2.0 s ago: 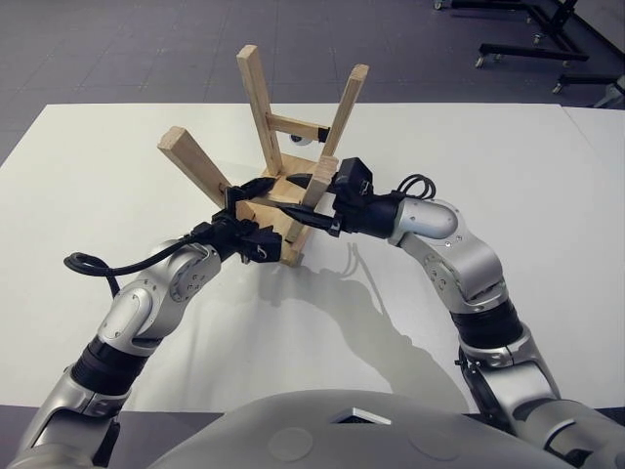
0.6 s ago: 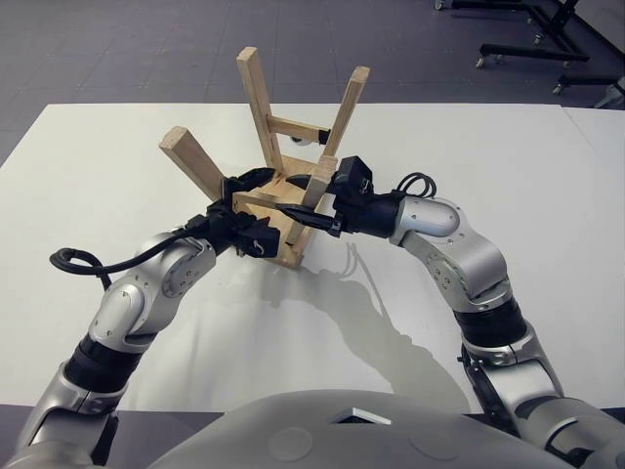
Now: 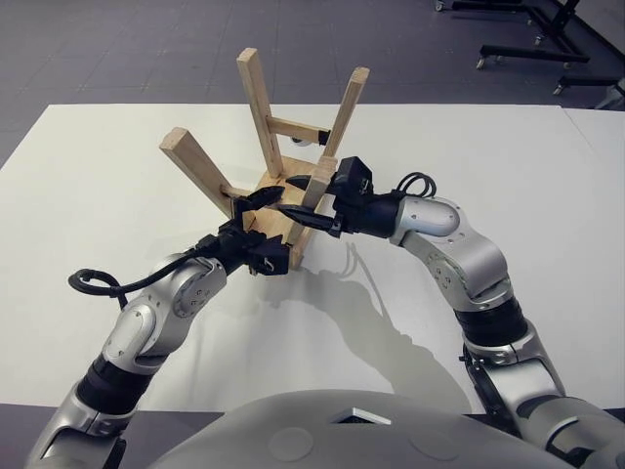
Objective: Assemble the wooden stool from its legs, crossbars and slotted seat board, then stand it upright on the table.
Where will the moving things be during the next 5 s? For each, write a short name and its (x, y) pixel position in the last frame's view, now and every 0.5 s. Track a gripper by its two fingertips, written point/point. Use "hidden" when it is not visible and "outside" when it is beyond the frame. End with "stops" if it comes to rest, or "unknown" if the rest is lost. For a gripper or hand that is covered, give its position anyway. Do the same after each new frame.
left gripper: (285, 189)/(282, 234) (268, 149)/(266, 202) (289, 191)/(287, 235) (285, 183)/(284, 230) (281, 178)/(282, 226) (278, 179)/(280, 226) (265, 161)/(268, 212) (252, 144)/(257, 198) (265, 156)/(275, 208) (250, 148)/(272, 215) (169, 30)/(231, 105)
right gripper: (285, 180)/(276, 206) (286, 180)/(278, 207) (287, 181)/(278, 208) (284, 177)/(275, 204) (281, 174)/(272, 202) (280, 177)/(271, 203) (279, 178)/(271, 205) (278, 179)/(270, 206) (280, 178)/(272, 206) (285, 174)/(276, 200) (297, 175)/(287, 199)

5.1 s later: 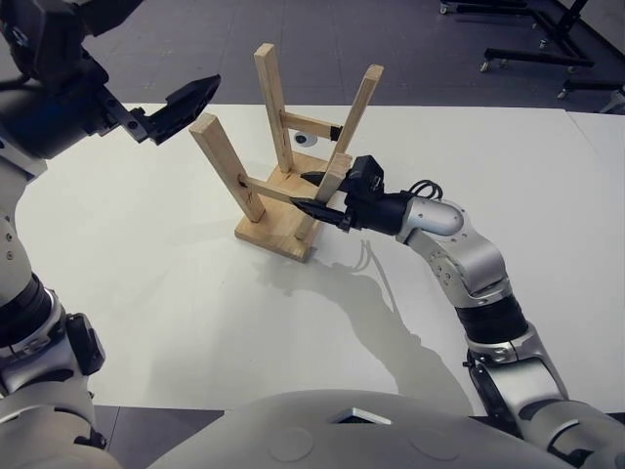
wooden stool: (282, 167) (279, 169) (277, 170) (279, 169) (276, 167) (259, 159) (249, 154) (264, 159) (286, 168) (299, 188) (311, 207)
left gripper: (149, 0)/(221, 76) (96, 0)/(175, 47) (129, 189)/(170, 232) (249, 221)/(290, 253) (268, 214)/(299, 252) (224, 209)/(258, 248) (111, 187)/(163, 213) (113, 170)/(165, 194) (178, 163)/(218, 195) (137, 153)/(183, 184) (96, 144)/(147, 173)
right gripper: (300, 175)/(289, 199) (321, 190)/(299, 229) (423, 169)/(390, 200) (432, 125)/(380, 141) (430, 119)/(377, 134) (417, 132)/(367, 151) (399, 153)/(353, 171) (388, 163)/(348, 184) (390, 169)/(355, 195) (426, 173)/(394, 202) (463, 177)/(433, 209)

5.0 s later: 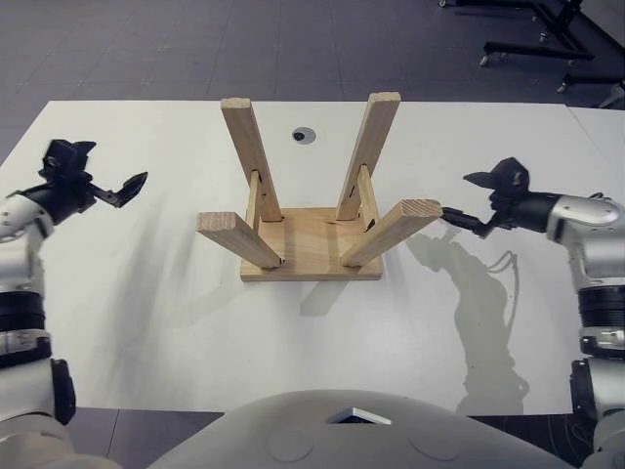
left gripper: (96, 144)/(147, 173) (152, 162)/(185, 205) (208, 180)/(222, 236) (245, 200)/(247, 254) (248, 214)/(251, 246) (248, 214)/(254, 234) (254, 200)/(261, 210) (259, 167)/(265, 162) (260, 162)/(267, 151) (252, 179)/(260, 178) (238, 208)/(248, 224)
right gripper: (463, 177)/(433, 209) (432, 184)/(417, 225) (402, 190)/(401, 241) (381, 197)/(388, 248) (377, 204)/(380, 237) (378, 199)/(381, 217) (373, 178)/(377, 186) (357, 160)/(359, 156) (350, 161)/(348, 149) (357, 184)/(355, 182) (372, 218)/(372, 235)

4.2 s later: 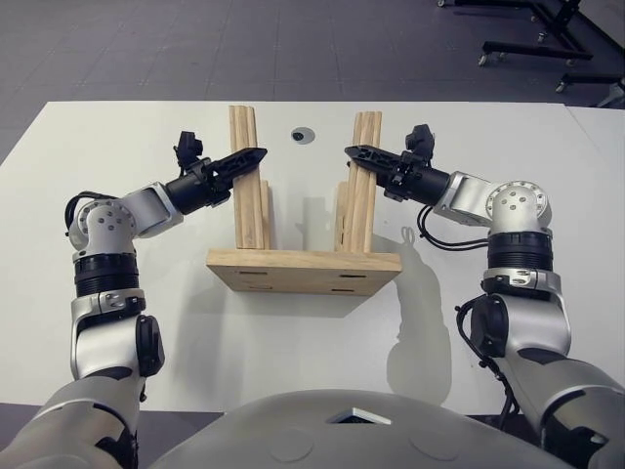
wooden stool: (305, 217) (305, 217) (305, 217) (305, 217) (305, 217) (305, 217) (311, 213) (311, 195) (322, 183) (323, 165) (318, 144)
left gripper: (261, 162)/(268, 150) (247, 191)/(256, 197) (233, 219)/(243, 243) (219, 247)/(231, 289) (226, 250)/(237, 285) (233, 254)/(242, 281) (242, 258)/(249, 277) (236, 234)/(240, 251) (241, 208)/(246, 221) (242, 181)/(245, 182) (240, 145)/(242, 139)
right gripper: (348, 163)/(345, 149) (363, 197)/(362, 203) (378, 232)/(379, 256) (394, 266)/(395, 310) (383, 265)/(378, 302) (372, 264)/(360, 295) (365, 263)/(356, 282) (378, 226)/(374, 238) (375, 216)/(372, 227) (372, 185)/(370, 187) (369, 149)/(367, 145)

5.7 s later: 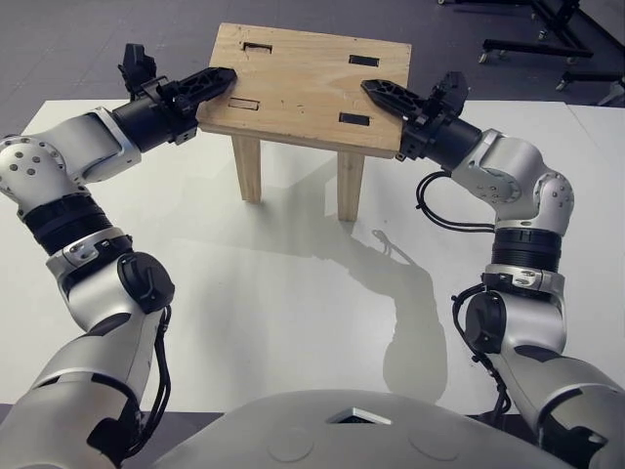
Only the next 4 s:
left gripper: (233, 85)/(236, 74) (233, 83)/(236, 69) (239, 109)/(253, 63) (237, 118)/(256, 74) (235, 126)/(260, 86) (201, 110)/(220, 67) (135, 84)/(163, 50) (52, 56)/(101, 39) (2, 39)/(63, 32)
right gripper: (363, 94)/(361, 83) (361, 78)/(359, 63) (356, 95)/(353, 46) (376, 96)/(371, 48) (396, 97)/(390, 49) (423, 78)/(422, 30) (464, 52)/(446, 18) (513, 26)/(461, 15) (542, 10)/(470, 14)

